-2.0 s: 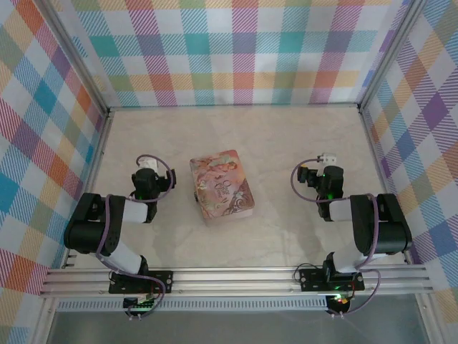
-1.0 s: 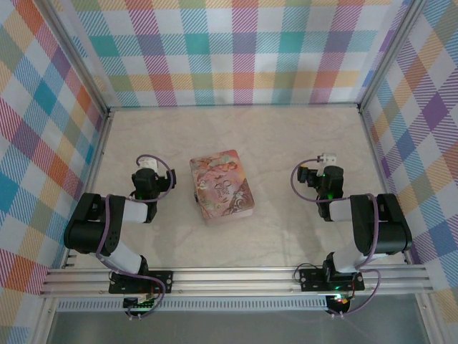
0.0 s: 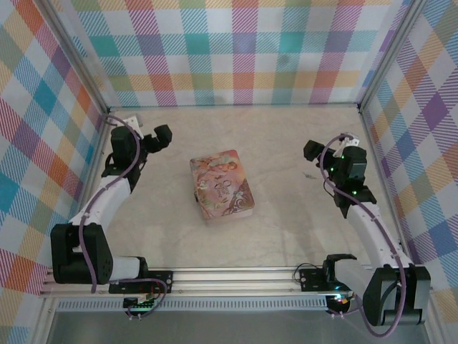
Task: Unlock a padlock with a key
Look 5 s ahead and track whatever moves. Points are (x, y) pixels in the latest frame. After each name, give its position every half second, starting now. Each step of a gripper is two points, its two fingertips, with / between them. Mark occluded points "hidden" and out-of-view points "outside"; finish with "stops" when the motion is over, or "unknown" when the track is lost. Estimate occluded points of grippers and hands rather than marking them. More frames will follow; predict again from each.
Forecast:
pink illustrated tin box: (222, 186) (222, 186) (222, 186) (217, 187) (211, 182) (216, 175) (225, 170) stops
small blue padlock: (196, 196) (196, 196) (196, 196) (193, 200) (203, 206) (215, 199) (231, 193) (231, 193) hidden hidden hidden
robot's left gripper: (144, 134)/(166, 127) (185, 135)/(200, 129) (205, 151)/(219, 148) (198, 162)/(211, 160) (181, 173)/(194, 170) (185, 178)/(197, 173) (197, 178)/(211, 171) (179, 172)/(201, 163) (186, 177)/(204, 171) (212, 188)/(231, 192) (219, 190)/(239, 196)
robot's right gripper: (313, 141)/(335, 150) (275, 176)/(290, 181) (248, 216)/(262, 220) (237, 207)/(250, 212) (236, 181)/(248, 187) (235, 157)/(247, 162) (242, 146)/(256, 152) (257, 143)/(275, 148) (292, 154)/(307, 164) (311, 169)/(320, 181) (312, 170)/(318, 182)

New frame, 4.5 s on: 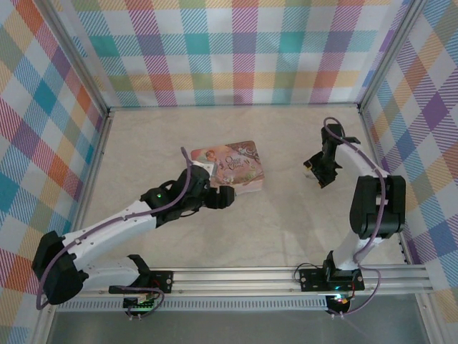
small silver key: (309, 176) (309, 176) (309, 176) (308, 176) (307, 176) (303, 168) (285, 153) (263, 149) (258, 150) stops
robot's left gripper: (212, 188)/(232, 192) (219, 190)/(239, 196) (219, 192)/(239, 197) (219, 192)/(239, 197) (219, 191)/(239, 196) (217, 186)/(238, 190) (227, 163)/(243, 165) (246, 157)/(255, 161) (257, 154)/(260, 156) (251, 149)/(258, 153) (254, 149)/(258, 152)
robot's right gripper: (311, 169)/(320, 181) (312, 170)/(318, 182) (310, 171)/(315, 180) (311, 171)/(314, 179) (310, 173)/(310, 174) (307, 164)/(307, 165) (288, 148)/(288, 148) (266, 143)/(266, 144) (260, 145)/(260, 146) stops

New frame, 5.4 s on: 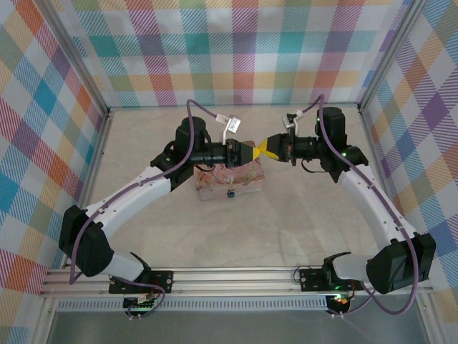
small silver key: (257, 150) hidden (258, 150) (257, 150) (257, 151) (258, 152) (260, 156) (262, 160) stops
robot's left gripper: (258, 151)/(260, 152) (260, 151)/(264, 154) (255, 153)/(259, 156) (256, 153)/(259, 155) (260, 155)/(261, 155) (261, 155)/(261, 155) (260, 158)/(260, 158) (262, 163)/(262, 163) stops
robot's right gripper: (259, 145)/(259, 146) (259, 145)/(259, 145) (260, 144)/(260, 144) (259, 144)/(260, 144) (260, 145)/(260, 145) (261, 145)/(261, 145) (264, 146)/(266, 149) (265, 155)/(266, 157) (264, 158)/(265, 159) stops

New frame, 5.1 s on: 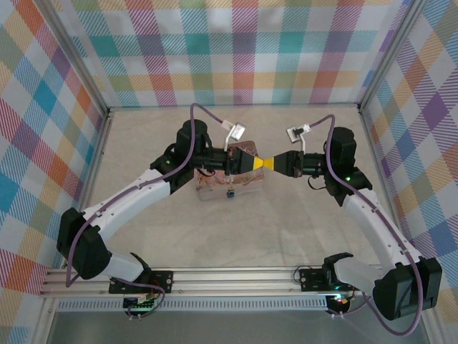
small silver key: (263, 162) (263, 163) (263, 161) (263, 159) (263, 156) (266, 163) (269, 171) (266, 175) (255, 182) (256, 184) (257, 180)
robot's left gripper: (262, 162)/(262, 162) (261, 158)/(263, 160) (255, 158)/(260, 162) (256, 157)/(260, 160) (259, 159)/(261, 161) (260, 161)/(260, 161) (254, 171)/(254, 171) (250, 185)/(250, 185) (252, 188)/(252, 188) (252, 189)/(252, 189) (249, 181)/(254, 184)
robot's right gripper: (263, 161)/(263, 161) (263, 162)/(263, 162) (265, 160)/(265, 160) (266, 158)/(266, 158) (267, 155)/(268, 155) (269, 155)/(269, 155) (272, 168)/(277, 168) (268, 171)/(272, 170) (259, 178)/(261, 176) (258, 181)/(259, 180) (260, 178)/(260, 178)

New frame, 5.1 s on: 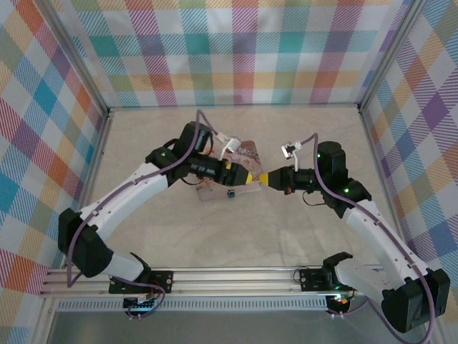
small silver key: (258, 179) (260, 165) (258, 148) (259, 138) (261, 139) (263, 148) (262, 157) (260, 162) (259, 163) (260, 164) (263, 166)
robot's left gripper: (242, 175)/(250, 180) (226, 152)/(242, 151) (242, 139)/(249, 137) (256, 132)/(259, 133) (259, 133)/(260, 133) (260, 137)/(260, 137) (257, 159)/(257, 159) (258, 161)/(258, 161) (259, 160)/(259, 160) (256, 157)/(260, 159) (217, 162)/(236, 163)
robot's right gripper: (261, 175)/(261, 175) (264, 160)/(264, 160) (263, 142)/(263, 142) (264, 133)/(264, 133) (266, 132)/(266, 132) (267, 142)/(271, 142) (266, 158)/(271, 157) (263, 159)/(265, 158) (262, 161)/(263, 160) (263, 162)/(263, 162) (268, 164)/(268, 164)

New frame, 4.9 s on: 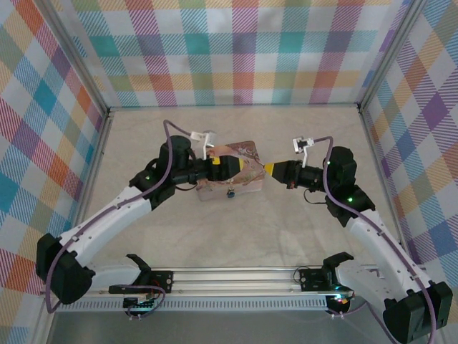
pink illustrated tin box: (228, 170) (228, 170) (228, 170) (235, 169) (243, 168) (246, 167) (247, 167) stops
small blue padlock: (231, 193) (231, 193) (231, 193) (235, 192) (239, 191) (241, 191) hidden (244, 190) stops
small silver key: (262, 166) (269, 168) (273, 171) hidden hidden hidden hidden hidden hidden hidden hidden
robot's left gripper: (226, 160)/(242, 163) (188, 170)/(210, 162) (192, 157)/(211, 148) (218, 145)/(234, 139) (206, 151)/(225, 147) (216, 188)/(236, 189) (233, 191)/(252, 194) (238, 188)/(257, 193) (244, 189)/(261, 196) stops
robot's right gripper: (267, 163)/(267, 163) (274, 167)/(275, 167) (278, 169)/(279, 169) (279, 172)/(279, 172) (278, 157)/(279, 157) (285, 137)/(285, 137) (282, 132)/(283, 132) (279, 137)/(280, 137) stops

